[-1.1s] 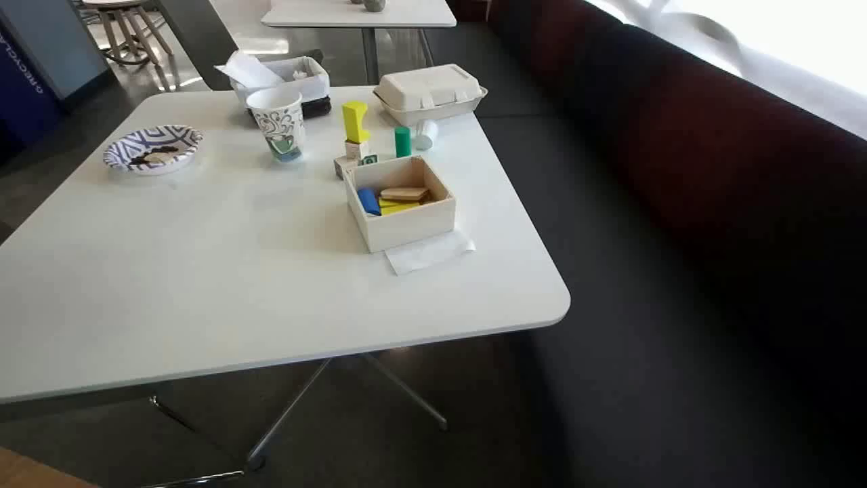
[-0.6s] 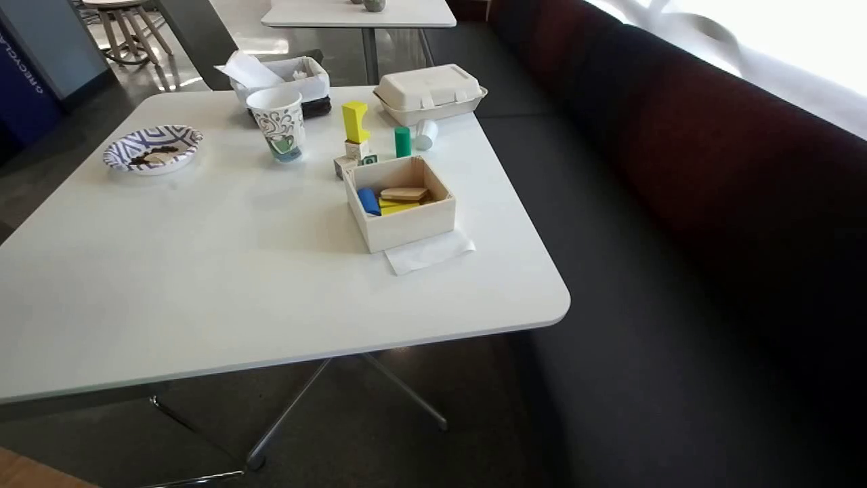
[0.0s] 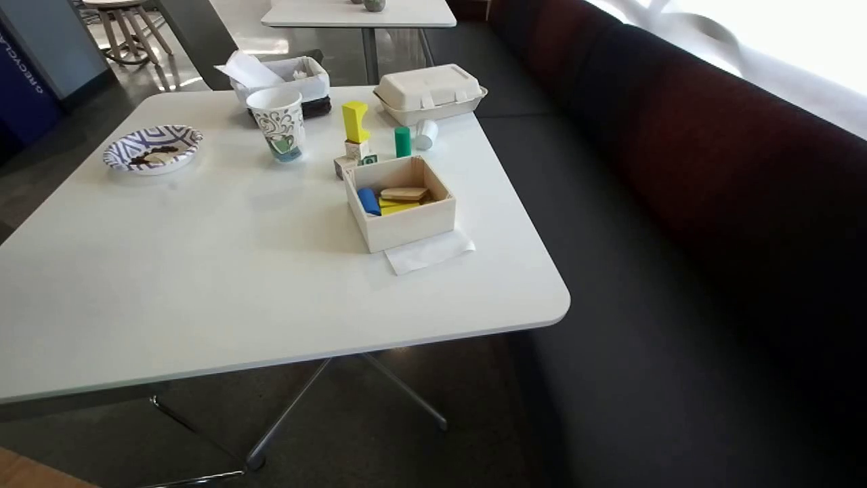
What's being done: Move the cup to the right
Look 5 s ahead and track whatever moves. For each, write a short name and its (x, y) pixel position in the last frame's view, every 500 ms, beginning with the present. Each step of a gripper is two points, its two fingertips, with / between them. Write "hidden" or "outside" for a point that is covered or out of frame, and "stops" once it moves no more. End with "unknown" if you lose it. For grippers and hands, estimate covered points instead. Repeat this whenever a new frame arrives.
patterned paper cup: (280, 125) (280, 125) (280, 125) (280, 125) (280, 125) (280, 125) (280, 123) (286, 118) (294, 112) (291, 100) (300, 98)
gripper: outside outside (207, 47)/(202, 39) (219, 51)/(216, 43) (236, 75)/(240, 62) (263, 90)/(265, 76) (279, 98)/(280, 90) (286, 94)/(286, 93) (301, 86)/(301, 86) (292, 70)/(293, 70) (323, 78)/(324, 78)

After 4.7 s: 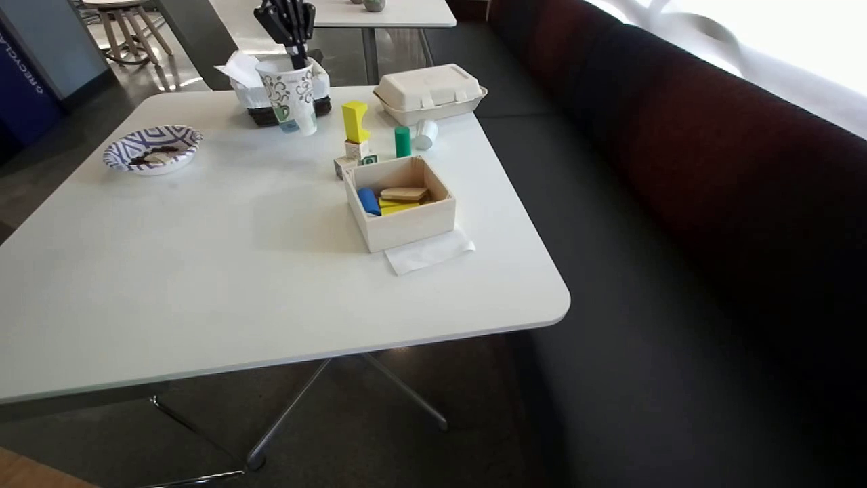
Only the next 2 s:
patterned paper cup: (290, 95) (309, 101) (329, 108) (347, 114) (347, 114)
gripper: (303, 70)/(304, 70) (338, 82)/(339, 82) (355, 89)/(357, 88) (346, 76)/(365, 69) (331, 28)/(349, 14)

